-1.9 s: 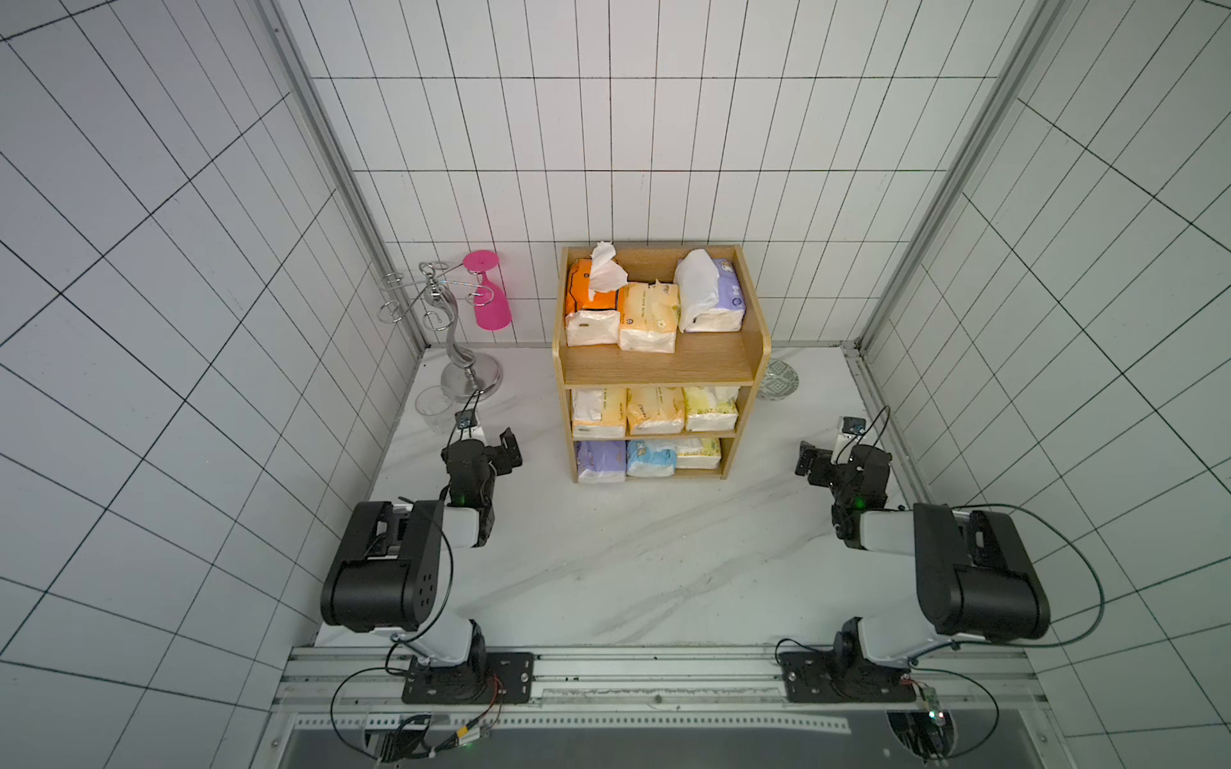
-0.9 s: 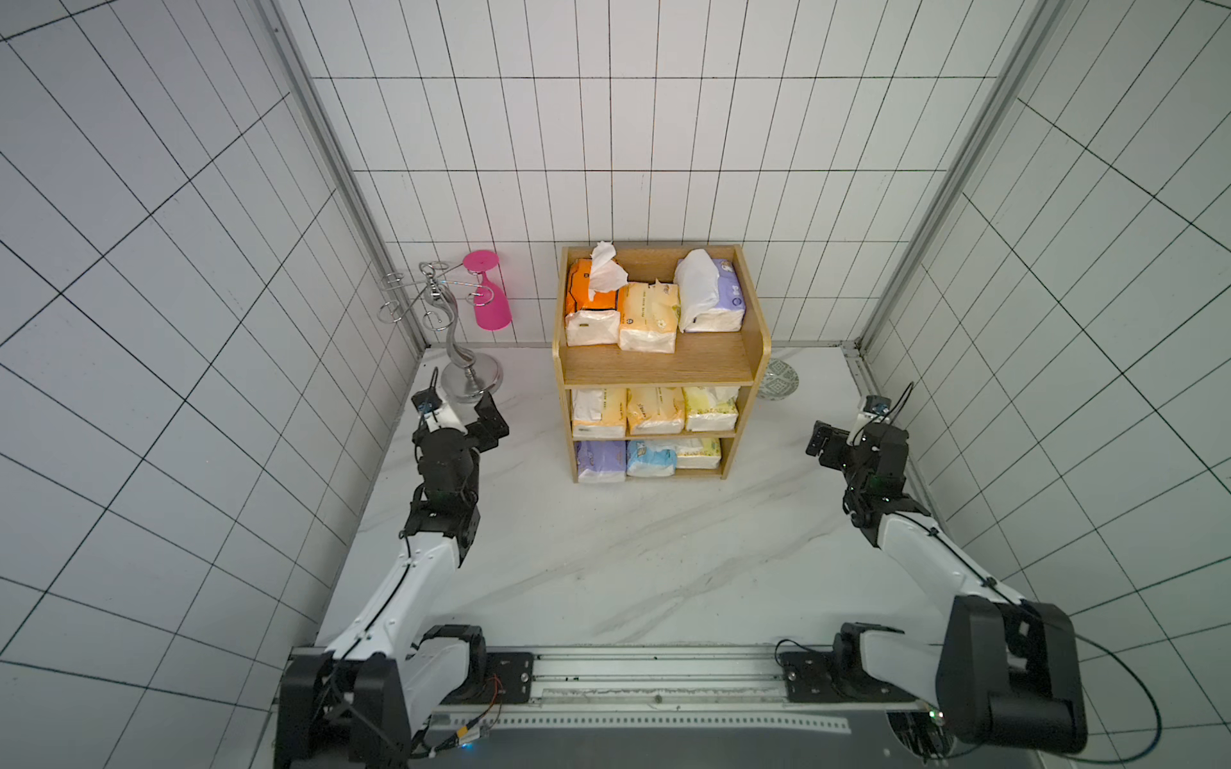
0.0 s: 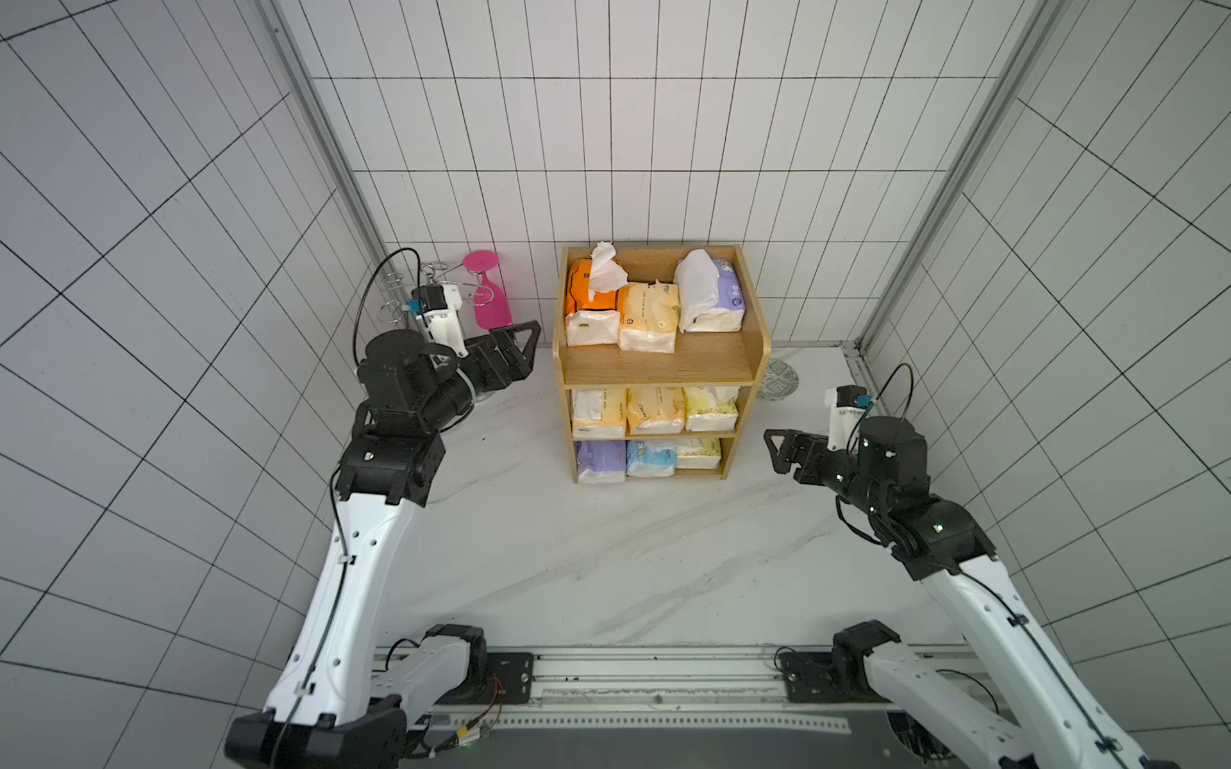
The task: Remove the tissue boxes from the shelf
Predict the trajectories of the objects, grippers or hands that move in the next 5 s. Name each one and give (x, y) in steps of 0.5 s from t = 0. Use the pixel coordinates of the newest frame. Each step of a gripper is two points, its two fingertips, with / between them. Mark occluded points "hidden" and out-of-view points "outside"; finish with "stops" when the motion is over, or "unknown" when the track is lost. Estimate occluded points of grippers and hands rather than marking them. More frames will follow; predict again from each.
pale orange tissue pack: (650, 317) (650, 317) (650, 317) (650, 317) (651, 317) (655, 326) (658, 370) (658, 426) (643, 505) (626, 541) (617, 546)
robot's left gripper: (495, 337)/(536, 325) (535, 330)/(576, 320) (541, 348)/(580, 343) (531, 345)/(568, 342) (535, 350)/(571, 347) (533, 350)/(569, 348) (523, 350)/(562, 349) (490, 375)/(535, 370) (485, 472)/(528, 462) (504, 496)/(543, 481) (522, 507)/(560, 491)
robot's right gripper: (766, 432)/(806, 436) (720, 403)/(758, 404) (688, 362)/(722, 362) (658, 347)/(691, 347) (654, 343)/(665, 343) (674, 340)/(676, 340) (677, 384)/(678, 383) (677, 457)/(678, 457) (657, 542)/(658, 542) (627, 578)/(642, 570) (666, 532)/(682, 530)

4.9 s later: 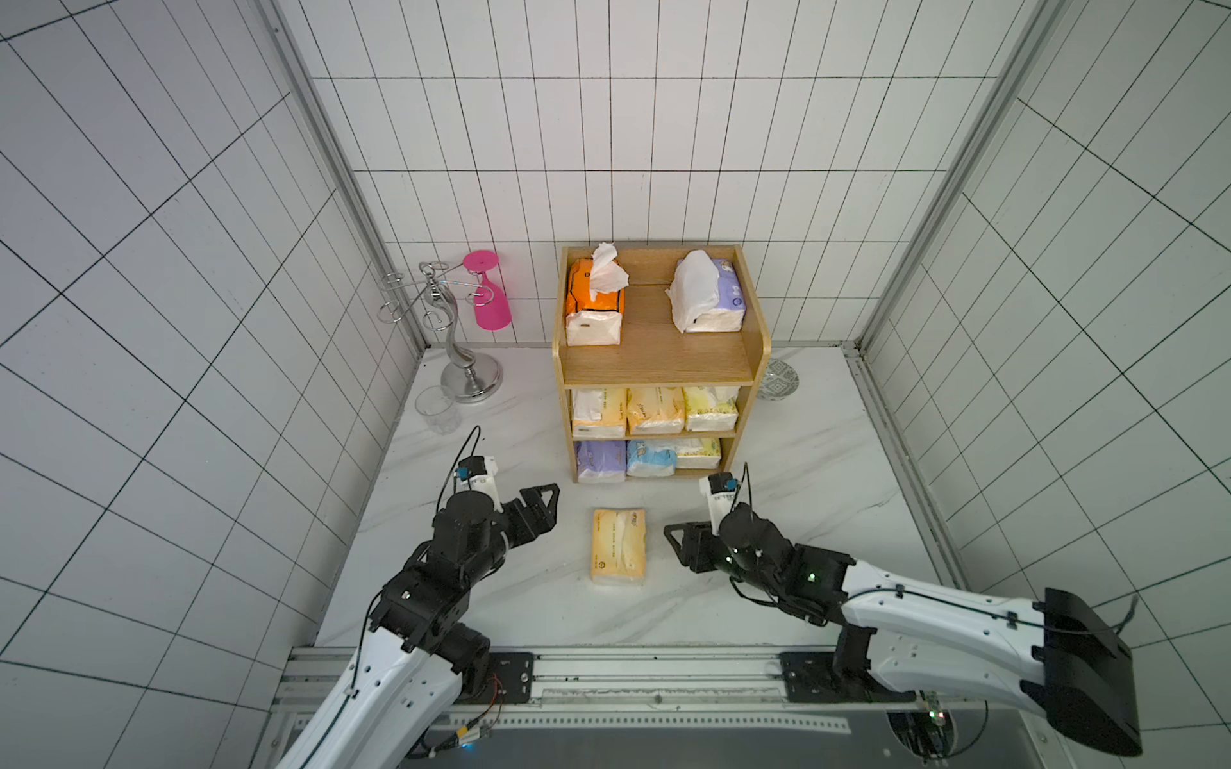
pale orange tissue pack: (617, 546) (610, 544) (589, 540) stops
bright orange tissue pack: (596, 300) (596, 300) (596, 300) (596, 300) (596, 300) (596, 300) (596, 300) (596, 300) (596, 300) (601, 300) (639, 335)
robot's left gripper: (518, 505)/(556, 489) (517, 498)/(558, 483) (512, 484)/(555, 470) (528, 506)/(568, 491) (527, 513)/(564, 498) (528, 460)/(568, 449) (544, 427)/(587, 419) (550, 440)/(591, 434) (550, 452)/(589, 446) (548, 459)/(587, 454) (547, 468)/(584, 460)
robot's right gripper: (663, 533)/(680, 531) (638, 554)/(649, 553) (611, 553)/(626, 550) (634, 536)/(647, 533) (592, 518)/(605, 514) (636, 474)/(655, 464) (656, 346)/(685, 339) (626, 331)/(652, 327) (600, 319)/(625, 315) (610, 315)/(613, 315) (659, 358)/(662, 357)

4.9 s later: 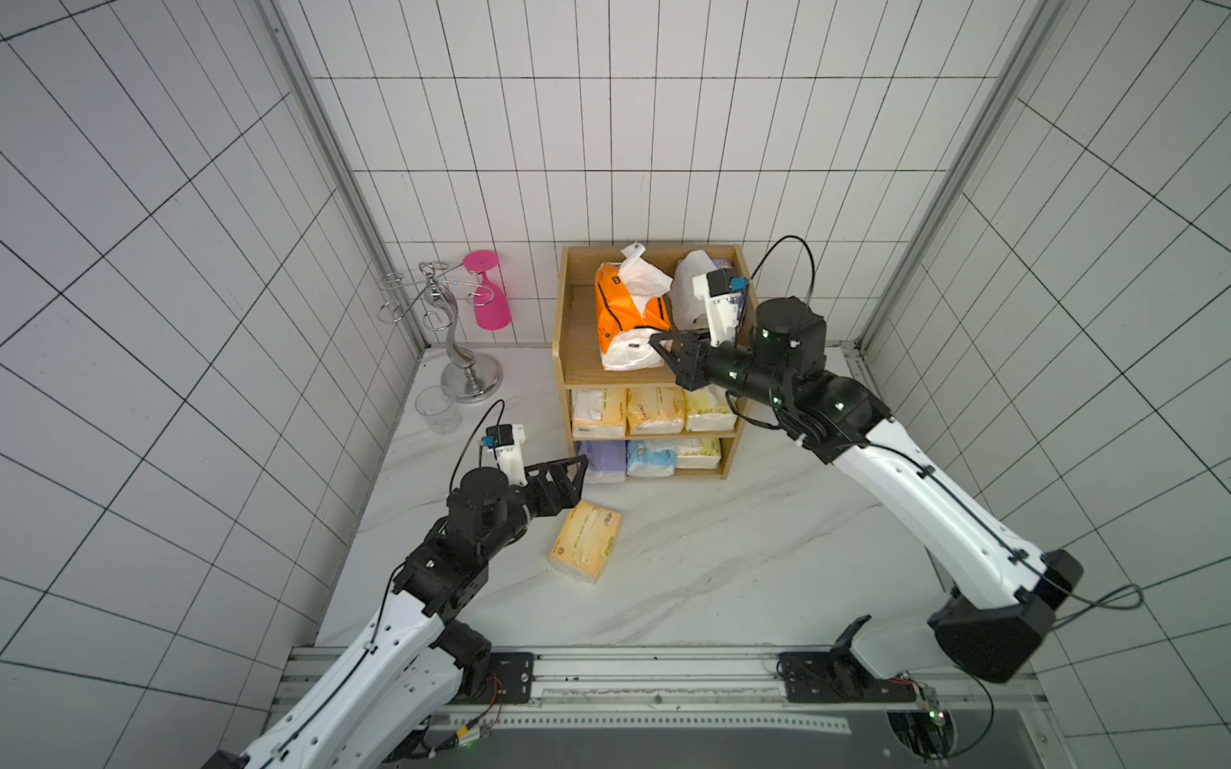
bright orange tissue pack: (633, 313) (676, 475) (674, 523) (673, 538) (661, 533) (640, 525) stops
robot's left gripper: (547, 466)/(585, 459) (541, 501)/(576, 491) (545, 525)/(579, 511) (550, 538)/(584, 523) (553, 542)/(586, 527) (557, 544)/(590, 530) (550, 538)/(583, 524) (543, 477)/(583, 468) (556, 415)/(598, 408) (570, 414)/(610, 410) (571, 422)/(610, 419)
robot's right gripper: (653, 340)/(656, 339) (702, 505)/(704, 503) (697, 566)/(700, 564) (699, 556)/(721, 549) (700, 546)/(720, 545) (652, 546)/(667, 544) (659, 542)/(675, 538) (705, 502)/(726, 495) (693, 367)/(731, 366) (698, 340)/(735, 345) (689, 335)/(718, 340)

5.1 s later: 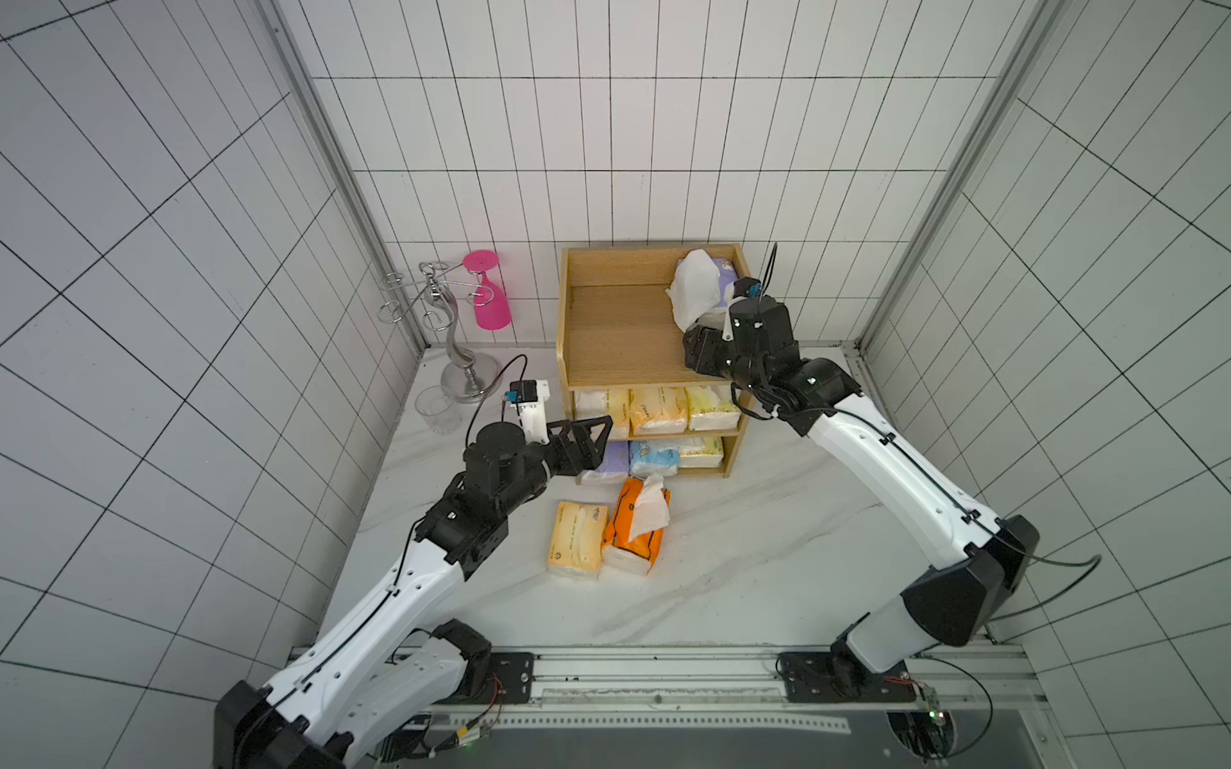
purple pack with white tissue: (706, 292) (704, 291) (702, 294) (702, 296) (698, 293) (691, 293) (681, 294) (645, 323) stops
robot's right gripper: (687, 335)/(716, 340) (677, 323)/(702, 327) (688, 325)/(690, 325) (663, 341)/(696, 340) (690, 303)/(730, 312) (688, 300)/(713, 306) (687, 304)/(690, 305) (656, 331)/(687, 333) (680, 328)/(708, 329) (661, 334)/(684, 332) (667, 333)/(669, 332)

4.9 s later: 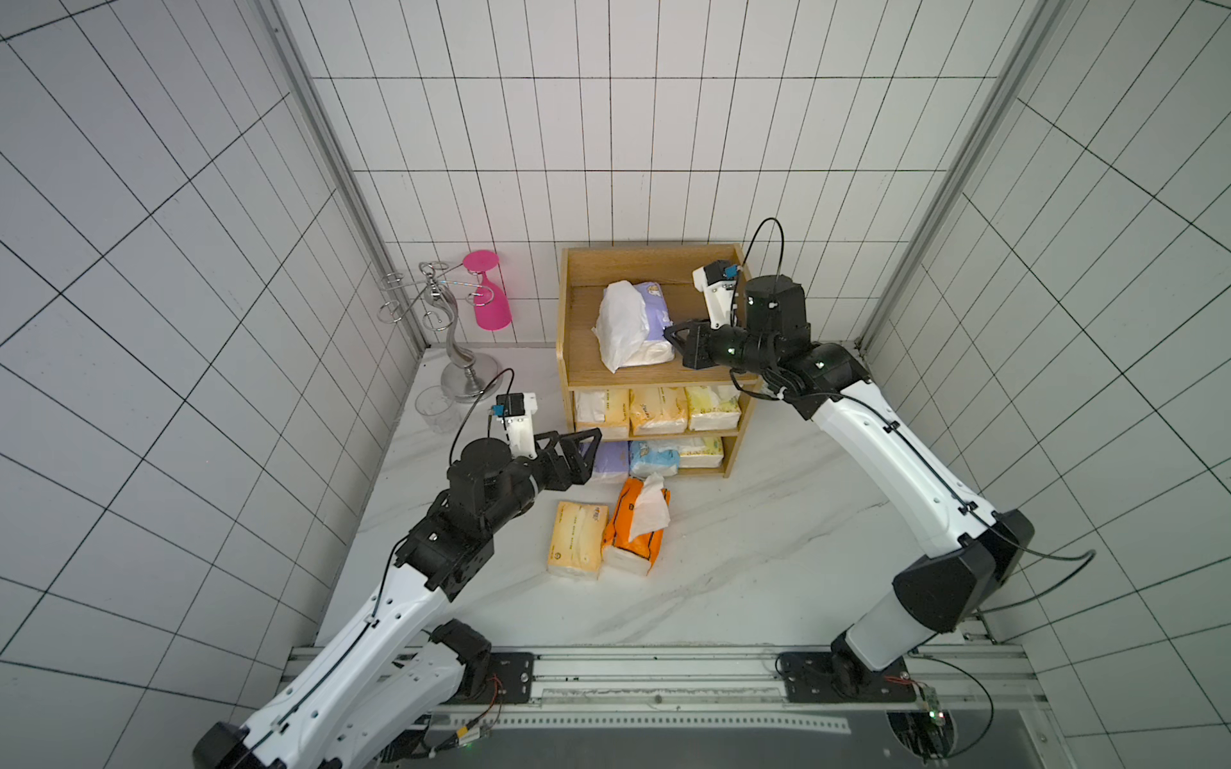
purple pack with white tissue: (635, 325) (665, 360) (694, 465) (701, 526) (704, 537) (695, 532) (685, 527) stops
robot's left gripper: (557, 434)/(598, 432) (550, 436)/(589, 432) (539, 450)/(576, 445) (544, 472)/(581, 465) (539, 496)/(578, 488) (543, 515)/(583, 506) (541, 501)/(580, 494) (554, 450)/(599, 445) (546, 438)/(590, 431) (550, 421)/(593, 413) (542, 413)/(585, 407)
robot's right gripper: (666, 331)/(668, 331) (695, 371)/(697, 371) (731, 475)/(732, 475) (732, 540)/(733, 539) (727, 542)/(753, 540) (701, 535)/(719, 535) (706, 509)/(728, 508) (752, 438)/(765, 440) (739, 415)/(748, 416) (736, 391)/(743, 392) (749, 391)/(764, 395)

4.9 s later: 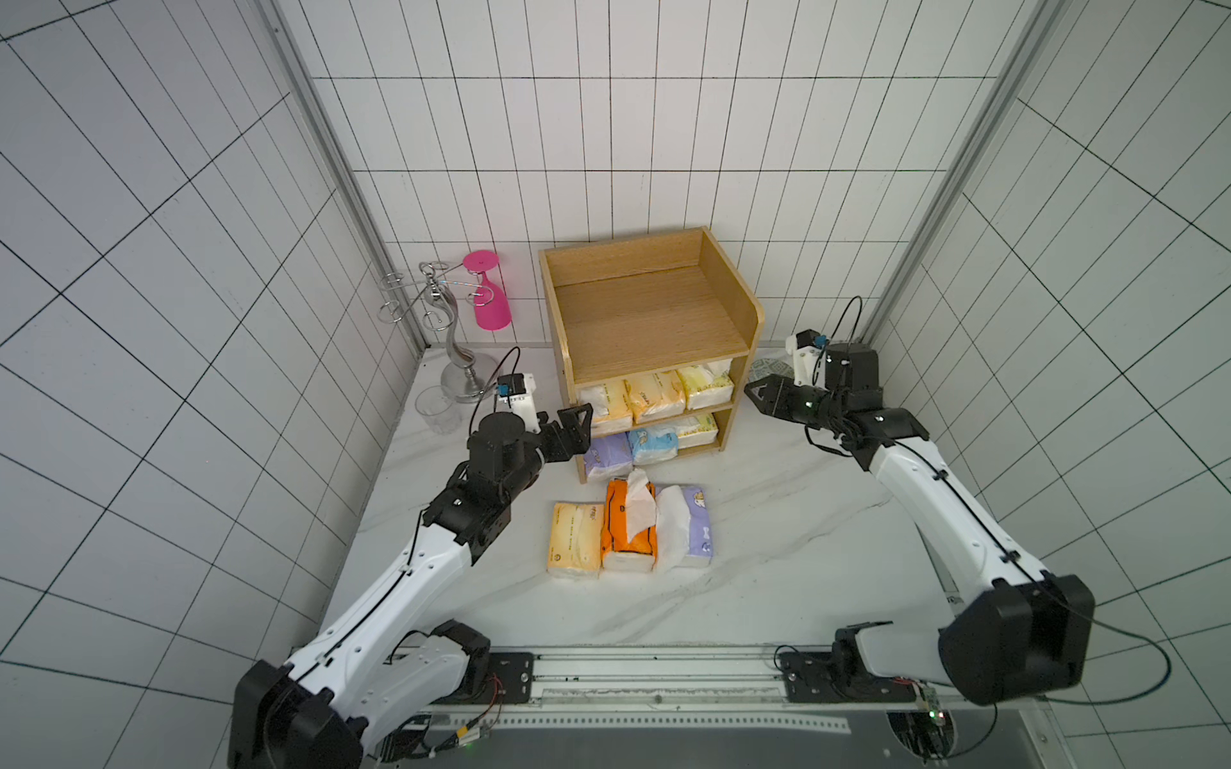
yellow pack with white tissue: (604, 404) (604, 404) (604, 404) (604, 404) (600, 401) (601, 404) (614, 429) (676, 475) (739, 511) (746, 527) (733, 525)
robot's left gripper: (546, 414)/(588, 407) (537, 429)/(579, 422) (524, 438)/(564, 428) (521, 446)/(561, 435) (523, 448)/(563, 438) (525, 453)/(564, 442) (524, 451)/(563, 440) (533, 454)/(569, 443) (552, 459)/(590, 449) (558, 444)/(596, 436) (564, 430)/(602, 423)
robot's right gripper: (744, 386)/(758, 390) (689, 429)/(707, 433) (641, 430)/(660, 433) (622, 414)/(641, 415) (610, 414)/(621, 414) (617, 418)/(619, 418) (640, 444)/(642, 443) (704, 496)/(705, 495) (773, 526)/(775, 525) (755, 541)/(780, 541) (789, 518)/(813, 527)

